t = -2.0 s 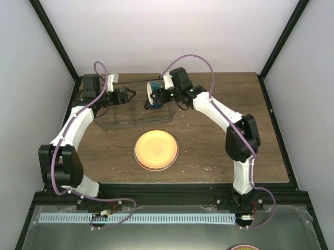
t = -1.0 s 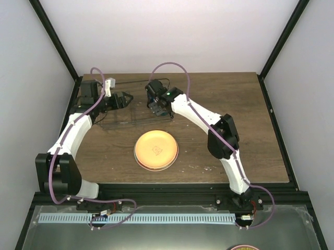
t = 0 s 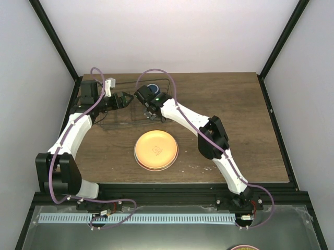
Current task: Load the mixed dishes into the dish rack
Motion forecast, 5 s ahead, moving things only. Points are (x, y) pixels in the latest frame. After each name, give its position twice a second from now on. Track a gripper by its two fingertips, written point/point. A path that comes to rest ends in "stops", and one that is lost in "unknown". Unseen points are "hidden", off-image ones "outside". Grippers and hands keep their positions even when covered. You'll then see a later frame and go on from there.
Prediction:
robot's left gripper: (122, 100)/(133, 97) (123, 100)/(134, 98) (125, 100)/(135, 98) (121, 103)/(133, 101) (127, 125)/(139, 124) (134, 139)/(141, 140) (139, 142)/(142, 142) (137, 139)/(141, 140) (136, 140)/(140, 141) (138, 140)/(140, 141) (141, 140)/(141, 140)
robot's right gripper: (151, 113)/(161, 102) (146, 115)/(158, 103) (144, 120)/(156, 107) (153, 104)/(169, 97) (192, 82)/(209, 85) (192, 94)/(209, 96) stops

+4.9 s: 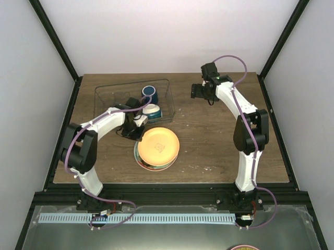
orange plate: (159, 146) (156, 135) (154, 123) (155, 114) (156, 110) (155, 103) (151, 81) (136, 82) (124, 87) (122, 98) (123, 104)
robot's left gripper: (141, 140)/(141, 140) (142, 133)/(142, 133) (132, 117)/(132, 117) (134, 111)/(134, 111) (136, 107)/(136, 107) (132, 104)/(137, 104) (105, 90)/(116, 88) (102, 94)/(114, 92) stops
robot's right gripper: (193, 95)/(210, 97) (191, 94)/(208, 96) (180, 85)/(193, 84) (172, 97)/(181, 97) (162, 107)/(164, 106) (162, 99)/(164, 98) (157, 75)/(159, 74) (143, 76)/(144, 74) (129, 83)/(129, 80) (126, 93)/(126, 90) (127, 102)/(129, 94)

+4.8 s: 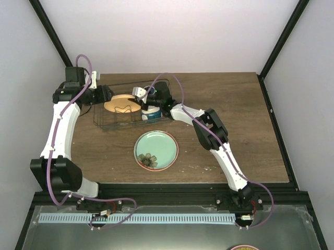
robot's left gripper: (102, 96)/(113, 93) (102, 97)/(113, 95) (112, 106)/(120, 105) (129, 130)/(136, 130) (132, 130)/(142, 131) (134, 114)/(146, 116) stops
robot's right gripper: (128, 100)/(129, 96) (127, 107)/(129, 94) (139, 101)/(148, 82) (175, 84)/(183, 82) (181, 130)/(190, 130) (170, 140)/(181, 138) (171, 148)/(180, 146) (171, 148)/(179, 147) (169, 146)/(178, 143) (168, 148)/(176, 146) (165, 150)/(171, 148)

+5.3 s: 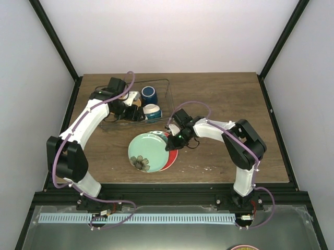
mint green flower plate: (149, 153) (152, 152) (155, 146) (155, 145) (157, 145) (159, 144) (160, 145) (158, 142) (151, 131) (135, 121) (117, 114)
robot's left gripper: (132, 117)/(145, 118) (130, 120)/(143, 122) (131, 131)/(143, 133) (130, 137)/(142, 138) (140, 135)/(149, 137) (146, 139)/(150, 140) (146, 140)/(147, 140) (145, 137)/(146, 137) (142, 126)/(142, 126) (119, 111)/(120, 111) (104, 108)/(104, 109)
robot's right gripper: (167, 150)/(168, 150) (171, 146)/(172, 146) (172, 138)/(172, 137) (171, 136)/(172, 136) (172, 135)/(173, 134) (175, 133)/(175, 133) (175, 135)/(175, 135) (168, 132)/(171, 129) (173, 122)/(182, 115) (177, 109)/(187, 103) (173, 111)/(183, 105)

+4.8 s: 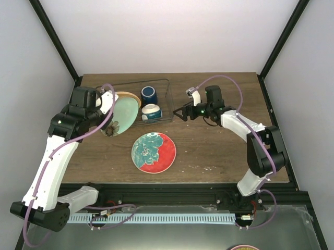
mint green flower plate: (120, 116) (111, 108) hidden hidden (119, 112) stops
robot's left gripper: (107, 110)/(108, 110) (101, 102)/(102, 102) (112, 100)/(112, 100) (116, 101)/(117, 101) (124, 103)/(124, 104) (123, 101)/(123, 107) (120, 83)/(128, 102) (133, 109)/(147, 125) (138, 130)/(153, 141) (135, 117)/(151, 128) (131, 120)/(148, 130)
robot's right gripper: (174, 112)/(184, 107) (173, 108)/(183, 103) (174, 106)/(186, 101) (174, 106)/(186, 100) (174, 106)/(187, 101) (174, 108)/(186, 103) (175, 110)/(187, 104) (177, 121)/(188, 118) (172, 143)/(181, 141) (167, 148)/(174, 147) (168, 149)/(168, 149)

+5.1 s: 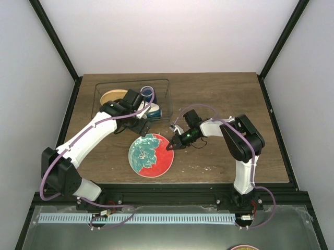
red and teal plate: (151, 155) (155, 154) (161, 137) (158, 128) (156, 125) (155, 122) (158, 121) (154, 120) (142, 120) (128, 122) (119, 120)
robot's left gripper: (131, 120)/(148, 130) (115, 105)/(134, 109) (122, 109)/(138, 111) (126, 118)/(140, 120) (131, 121)/(143, 123) (140, 120)/(146, 122) (147, 121)/(148, 121) (145, 119)/(146, 120) (129, 105)/(131, 106) (115, 117)/(117, 119) (115, 114)/(115, 117)
robot's right gripper: (168, 150)/(168, 150) (172, 147)/(172, 147) (177, 131)/(177, 131) (176, 122)/(176, 122) (174, 119)/(174, 119) (173, 117)/(173, 117) (175, 116)/(175, 116) (172, 115)/(174, 113) (178, 115)/(184, 111) (177, 108)/(186, 104) (179, 100)/(190, 98)

